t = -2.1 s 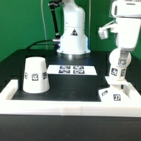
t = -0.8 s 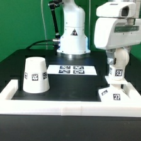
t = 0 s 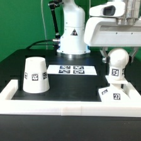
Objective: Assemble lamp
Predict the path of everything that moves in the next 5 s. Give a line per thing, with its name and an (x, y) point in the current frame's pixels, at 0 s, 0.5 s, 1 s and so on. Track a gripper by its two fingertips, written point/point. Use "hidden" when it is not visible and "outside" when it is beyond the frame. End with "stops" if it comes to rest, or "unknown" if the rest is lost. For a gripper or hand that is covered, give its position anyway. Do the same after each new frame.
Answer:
gripper: (109, 63)/(126, 62) (106, 62)/(127, 63) (109, 60)/(127, 64) (111, 60)/(127, 64) (108, 61)/(132, 63) (107, 63)/(131, 63) (108, 64)/(129, 61) (112, 65)/(125, 60) (117, 65)/(120, 60) (119, 68)/(116, 63) (117, 67)/(116, 63)

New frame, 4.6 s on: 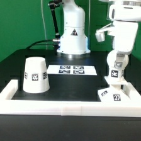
white lamp base: (115, 93) (115, 93) (115, 93) (115, 93) (115, 93) (115, 93) (115, 93) (115, 93) (113, 91) (114, 93) (114, 93)
gripper: (119, 68)/(116, 63) (117, 67)/(116, 63) (111, 66)/(120, 64) (109, 66)/(124, 64) (108, 65)/(127, 65) (107, 63)/(127, 66) (109, 63)/(127, 67) (114, 62)/(124, 67) (118, 62)/(122, 67) (117, 61)/(128, 67) (121, 58)/(135, 62)

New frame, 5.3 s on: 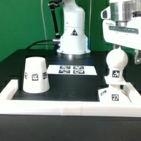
white lamp bulb: (117, 64) (117, 64) (113, 65) (111, 66) stops
white lamp base: (114, 93) (114, 93) (111, 93) (109, 94) stops
white lamp shade: (36, 75) (36, 75) (36, 75) (36, 75) (36, 75) (36, 75) (36, 75) (36, 75) (36, 75) (36, 75) (47, 74)
gripper: (121, 58)/(135, 63) (118, 57)/(138, 61) (90, 62)/(109, 66) (84, 62)/(104, 66) (63, 60)/(84, 62) (56, 59)/(78, 61) (43, 56)/(65, 57) (38, 58)/(60, 59) (36, 62)/(57, 63) (41, 66)/(56, 66) (55, 67)/(57, 67)

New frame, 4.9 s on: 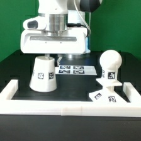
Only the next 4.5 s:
white lamp base: (108, 94) (108, 94) (108, 94) (108, 94) (108, 94) (109, 95) (108, 95) (108, 95) (105, 95) (102, 95)
white lamp shade: (44, 74) (61, 70) (73, 54) (82, 43) (94, 34) (109, 33) (113, 43) (112, 57) (107, 64) (104, 68)
gripper: (51, 67)/(56, 67) (71, 63)/(72, 63) (89, 40)/(90, 40) (89, 40)/(90, 40) (102, 25)/(104, 25) (123, 19)/(125, 19) (127, 33)/(129, 33) (125, 48)/(127, 48) (124, 54)/(125, 54) (114, 50)/(135, 50)

